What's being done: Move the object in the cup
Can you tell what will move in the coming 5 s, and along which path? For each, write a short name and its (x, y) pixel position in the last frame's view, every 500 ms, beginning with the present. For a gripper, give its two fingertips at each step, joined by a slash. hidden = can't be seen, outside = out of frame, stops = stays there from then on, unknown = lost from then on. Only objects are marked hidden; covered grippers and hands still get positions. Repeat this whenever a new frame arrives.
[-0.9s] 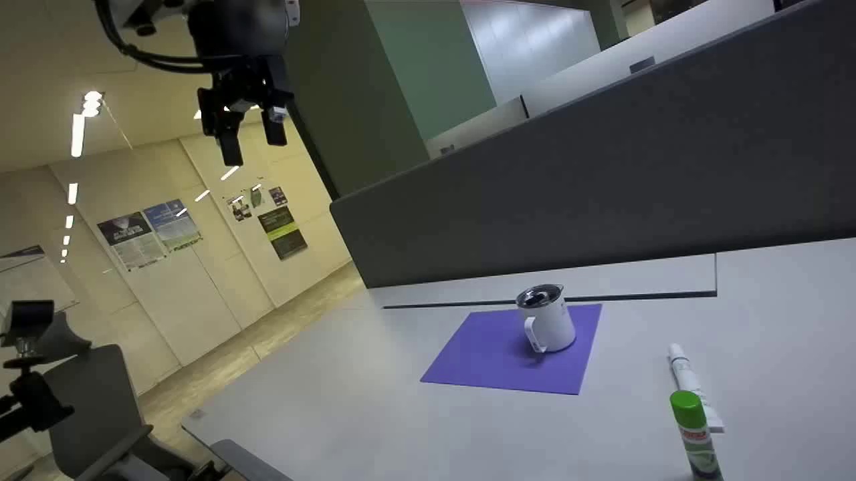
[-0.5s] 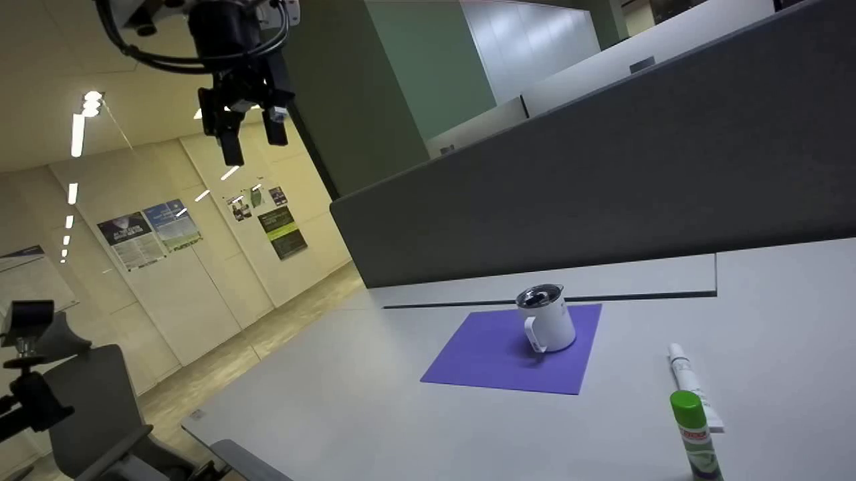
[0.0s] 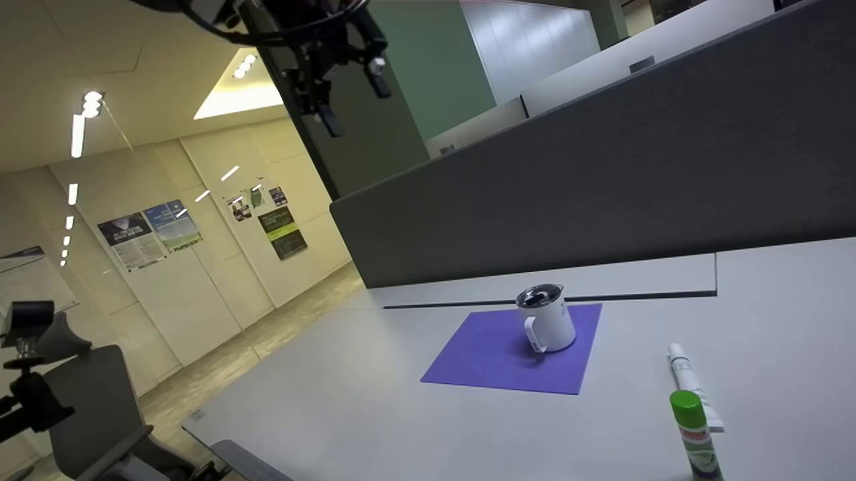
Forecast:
gripper: (386, 97)/(342, 133) (507, 108)/(456, 142) (508, 108)/(457, 142) (509, 120)/(458, 151) (521, 202)/(475, 219) (527, 260)/(506, 268) (532, 275)/(532, 275) (537, 290)/(537, 291) (539, 298)/(539, 298) (536, 300)/(536, 301) (533, 303)/(533, 304)

